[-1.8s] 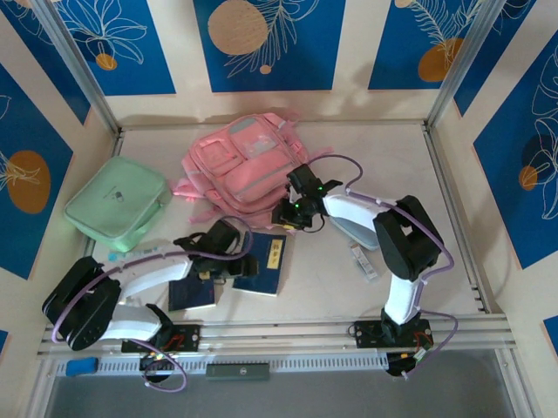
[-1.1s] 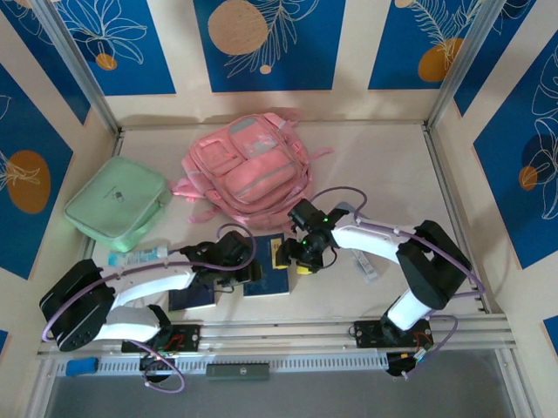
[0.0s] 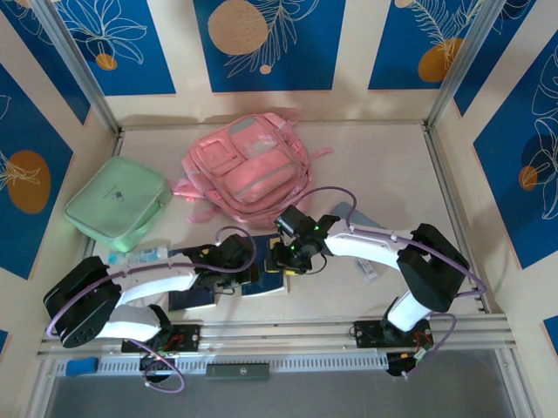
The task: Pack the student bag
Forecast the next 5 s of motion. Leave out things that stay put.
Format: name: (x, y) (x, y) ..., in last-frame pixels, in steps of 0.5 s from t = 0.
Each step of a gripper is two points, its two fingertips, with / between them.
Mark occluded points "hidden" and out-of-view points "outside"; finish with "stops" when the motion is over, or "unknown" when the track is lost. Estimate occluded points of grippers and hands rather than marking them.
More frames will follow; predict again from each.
blue book with yellow label: (263, 264) (263, 264) (276, 266) (272, 239) (268, 212) (269, 196) (273, 186) (273, 186) (296, 185) (331, 184) (339, 189)
robot's left gripper: (241, 279)/(255, 276) (241, 279)/(255, 276) (237, 275)/(255, 271) (232, 243)/(250, 235) (254, 221)/(263, 215) (259, 212)/(261, 211) (267, 198)/(268, 197) (265, 198)/(266, 197) (252, 201)/(265, 199) (256, 194)/(276, 204) (268, 181)/(285, 196)
robot's right gripper: (271, 269)/(285, 271) (280, 271)/(281, 271) (288, 270)/(288, 271) (299, 235)/(300, 235) (287, 217)/(287, 217) (287, 215)/(289, 216) (279, 211)/(291, 223) (282, 207)/(283, 209) (301, 198)/(302, 199) (340, 205)/(341, 207) (343, 206)/(344, 208)

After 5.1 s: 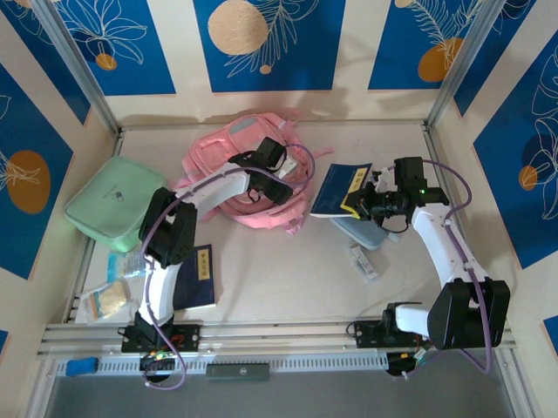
pink backpack: (247, 170) (250, 178) (254, 185) (257, 192) (258, 194) (260, 196) stops
blue book with yellow label: (341, 191) (330, 196) (320, 201) (308, 204) (292, 201) (276, 197) (270, 191) (268, 185) hidden hidden hidden
robot's left gripper: (267, 180)/(283, 195) (269, 182)/(274, 186) (267, 168)/(268, 169) (266, 160)/(267, 160) (265, 161)/(266, 161) (267, 162)/(267, 163) (266, 164)/(267, 164) (266, 163)/(267, 163) (255, 185)/(267, 188) (198, 226)/(223, 224) (165, 273)/(196, 260)
robot's right gripper: (343, 206)/(345, 207) (344, 206)/(345, 207) (343, 208)/(344, 210) (308, 221)/(309, 222) (280, 202)/(285, 204) (288, 220)/(291, 221) (290, 205)/(290, 205) (294, 204)/(296, 205) (307, 214)/(313, 215) (272, 246)/(279, 246) (256, 257)/(264, 257)

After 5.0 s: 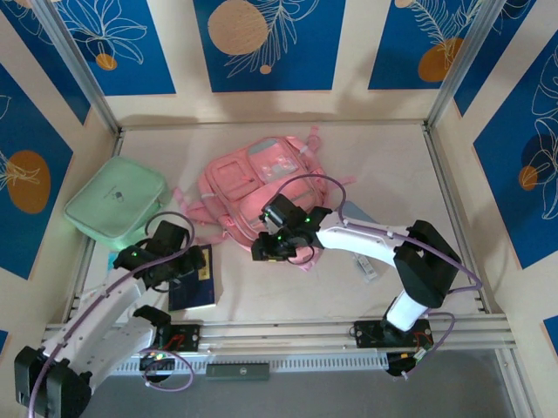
dark navy book with yellow label: (192, 278) (192, 278) (198, 275) (202, 273) (203, 273) (203, 273) (203, 273) (204, 268) (206, 261) (212, 250) (238, 225)
robot's left gripper: (165, 273)/(196, 260) (166, 290)/(195, 274) (181, 289)/(209, 273) (175, 285)/(199, 269) (183, 288)/(198, 279) (183, 289)/(196, 280) (183, 288)/(195, 281) (183, 288)/(195, 281) (183, 286)/(201, 275) (176, 245)/(200, 233) (208, 219)/(225, 212)
robot's right gripper: (256, 257)/(264, 257) (257, 254)/(265, 255) (266, 250)/(274, 251) (230, 266)/(242, 264) (220, 266)/(232, 264) (215, 270)/(227, 268) (214, 266)/(222, 265) (214, 266)/(219, 265) (216, 265)/(216, 265) (226, 241)/(226, 241) (276, 205)/(276, 205)

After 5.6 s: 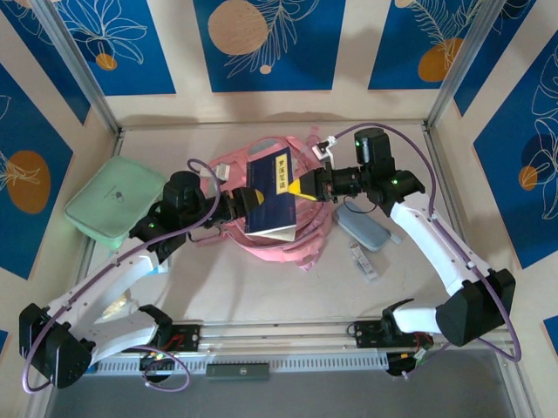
pink backpack: (262, 196) (262, 196) (262, 196) (262, 196) (262, 196) (262, 196) (262, 196) (262, 196) (262, 195) (262, 194) (265, 207)
dark navy book with yellow label: (270, 194) (271, 192) (277, 180) (282, 173) (283, 175) (305, 176) (332, 185) (344, 190) (347, 192) (349, 195) (306, 212)
robot's left gripper: (253, 202)/(263, 197) (257, 198)/(260, 197) (263, 187)/(264, 186) (272, 178)/(273, 177) (268, 181)/(269, 180) (263, 196)/(272, 193) (265, 217)/(283, 225) (273, 213)/(288, 229) (280, 214)/(285, 219) (273, 187)/(274, 187) (265, 174)/(266, 174)
robot's right gripper: (290, 189)/(290, 189) (293, 191)/(293, 191) (297, 191)/(307, 203) (290, 189)/(295, 202) (294, 195)/(295, 196) (314, 191)/(315, 192) (342, 199)/(343, 200) (349, 205)/(350, 206) (351, 204)/(352, 206) (353, 210)/(354, 211) (315, 225)/(316, 226)

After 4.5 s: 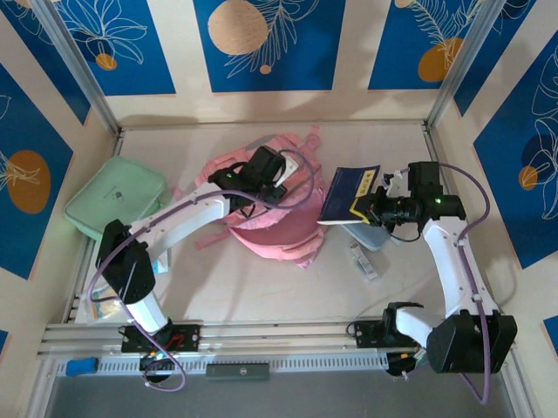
pink backpack: (262, 194) (265, 208) (266, 212) (266, 212) (265, 212) (266, 211) (270, 208) (271, 207) (271, 206) (270, 206) (266, 202)
dark navy book with yellow label: (349, 195) (304, 212) (281, 219) (277, 218) (271, 211) (267, 206) hidden hidden hidden hidden hidden
robot's left gripper: (273, 184)/(273, 185) (265, 174)/(265, 175) (261, 177)/(262, 178) (261, 177)/(262, 178) (262, 178)/(263, 178) (262, 180)/(263, 180) (278, 193)/(279, 193) (268, 203)/(285, 202) (215, 235)/(229, 225) (226, 231)/(230, 225) (228, 232)/(229, 231)
robot's right gripper: (353, 210)/(354, 211) (312, 225)/(313, 226) (287, 224)/(292, 227) (301, 227)/(307, 229) (278, 240)/(278, 240) (277, 221)/(277, 221) (330, 210)/(331, 211) (336, 217)/(337, 218) (312, 250)/(314, 250) (314, 251)/(316, 251) (316, 233)/(319, 234)

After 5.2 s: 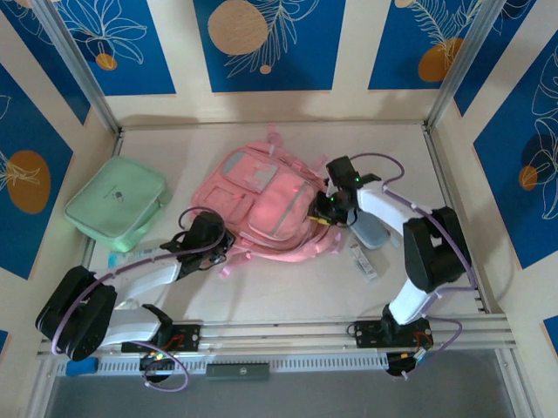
robot's left gripper: (231, 238)/(232, 238) (232, 239)/(232, 238) (235, 239)/(236, 238) (238, 240)/(238, 239) (238, 235)/(238, 234) (240, 235)/(241, 234) (236, 233)/(237, 232) (231, 229)/(232, 229) (235, 229)/(236, 228) stops
robot's right gripper: (313, 217)/(319, 219) (304, 229)/(317, 230) (263, 267)/(272, 265) (255, 253)/(266, 251) (259, 247)/(265, 245) (266, 250)/(268, 249) (273, 252)/(274, 252) (292, 257)/(292, 257) (268, 254)/(276, 252) (266, 245)/(277, 242) (273, 245)/(275, 244)

